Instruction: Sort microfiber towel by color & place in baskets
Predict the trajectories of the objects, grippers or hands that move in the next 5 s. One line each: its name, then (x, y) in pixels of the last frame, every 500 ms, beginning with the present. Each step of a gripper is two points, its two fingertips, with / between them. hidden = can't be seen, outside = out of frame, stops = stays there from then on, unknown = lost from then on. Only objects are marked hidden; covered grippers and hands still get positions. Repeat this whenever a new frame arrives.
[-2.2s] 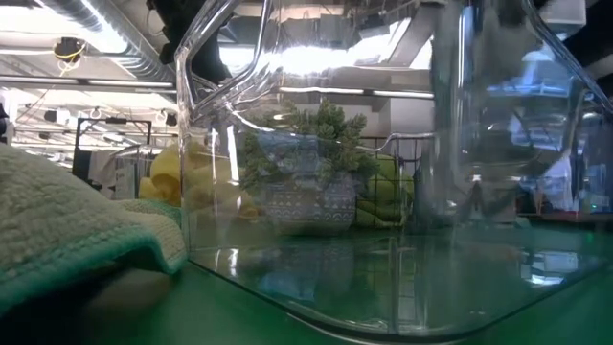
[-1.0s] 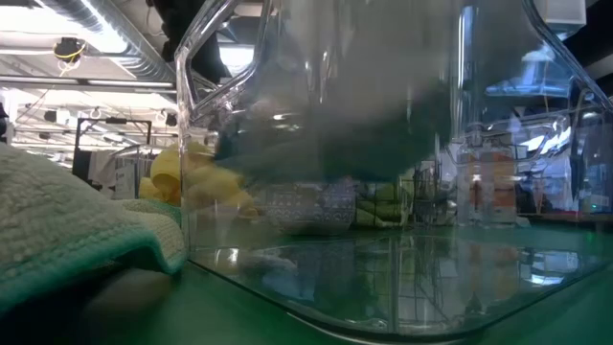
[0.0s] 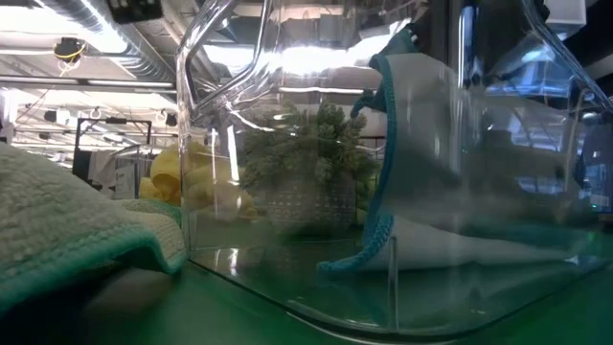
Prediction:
white towel with blue trim: (460, 172) (460, 174) (457, 191) (455, 207) stops
pale towel with green trim: (72, 225) (72, 225) (72, 225) (72, 225) (73, 226) (74, 227) (75, 228) (123, 182) (171, 137) (218, 91) (241, 74)
left gripper: outside outside outside (46, 24)/(94, 29) (42, 77)/(83, 81) (38, 129)/(73, 134) (34, 182)/(62, 187) outside outside outside outside
right gripper: (426, 72)/(448, 77) (426, 75)/(448, 79) (420, 57)/(437, 57) (414, 38)/(426, 34) (418, 42)/(430, 38) (422, 46)/(435, 41) (426, 50)/(439, 44) stops

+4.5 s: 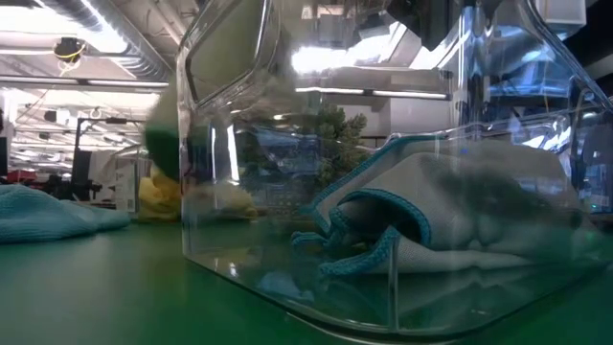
pale towel with green trim: (218, 91) (241, 74) (263, 58) (295, 59) (326, 61) (345, 62) hidden hidden hidden hidden hidden
right gripper: (426, 50)/(439, 44) (426, 50)/(439, 44) (426, 50)/(439, 44) (426, 50)/(439, 44) (426, 50)/(439, 44) (426, 50)/(439, 44) (426, 50)/(439, 44) (429, 48)/(441, 43) (439, 40)/(452, 38) outside outside

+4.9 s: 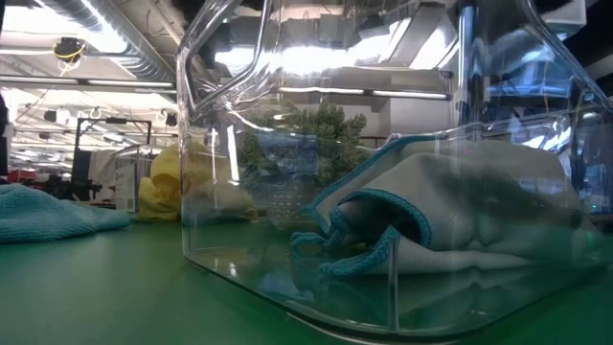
white towel with blue trim: (455, 207) (455, 207) (455, 207) (455, 207) (455, 207) (455, 207) (455, 207) (455, 207) (453, 210) (450, 213) (447, 220)
teal towel: (48, 216) (48, 216) (56, 202) (76, 169) (97, 136) (101, 147) (101, 168) (101, 190) stops
teal towel: hidden hidden hidden hidden hidden hidden hidden (407, 17) (422, 56) (441, 105) (437, 119)
left gripper: outside outside (26, 168)/(62, 169) (80, 98)/(110, 101) (133, 28)/(158, 33) outside outside outside outside outside outside

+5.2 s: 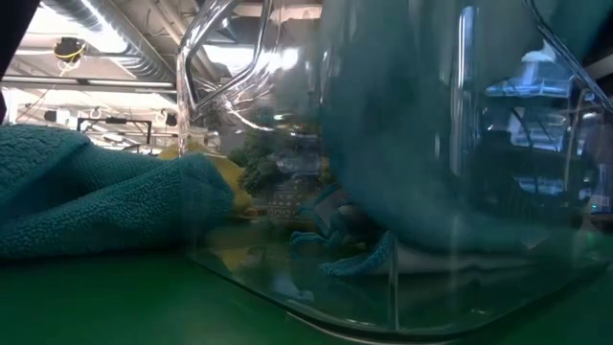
teal towel: (441, 125) (397, 174) (397, 170) stops
right gripper: outside (364, 62)/(391, 62) (364, 58)/(407, 58) (350, 38)/(412, 34) (350, 34)/(407, 29) outside outside outside outside outside outside

